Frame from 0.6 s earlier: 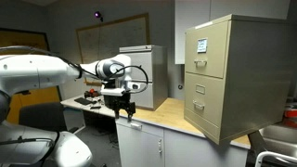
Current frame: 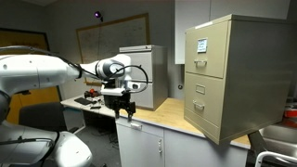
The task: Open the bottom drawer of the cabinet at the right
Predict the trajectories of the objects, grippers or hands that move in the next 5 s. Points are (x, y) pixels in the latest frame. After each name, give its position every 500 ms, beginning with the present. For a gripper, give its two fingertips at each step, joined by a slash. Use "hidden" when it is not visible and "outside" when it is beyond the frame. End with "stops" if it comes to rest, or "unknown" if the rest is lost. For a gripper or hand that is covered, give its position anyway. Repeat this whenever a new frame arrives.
gripper: (130, 121)/(118, 119) (130, 121)/(118, 119) (142, 111)/(130, 112) (157, 96)/(146, 101) (168, 89)/(157, 95) (178, 87)/(168, 93) (186, 91)/(176, 96) (191, 98)/(181, 102) (198, 101)/(188, 106) (197, 104)/(186, 107) (197, 103)/(188, 106)

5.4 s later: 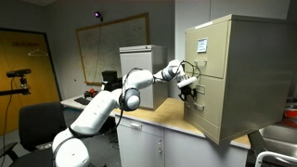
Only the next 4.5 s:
gripper: (195, 103)/(189, 105) (196, 103)/(185, 107) (195, 103)/(185, 107) (195, 103)/(185, 107) (196, 103)/(186, 108) (197, 104)/(188, 111) (198, 104)/(192, 109) (195, 102)/(193, 104) (175, 100)/(174, 100) (172, 92)/(169, 94)

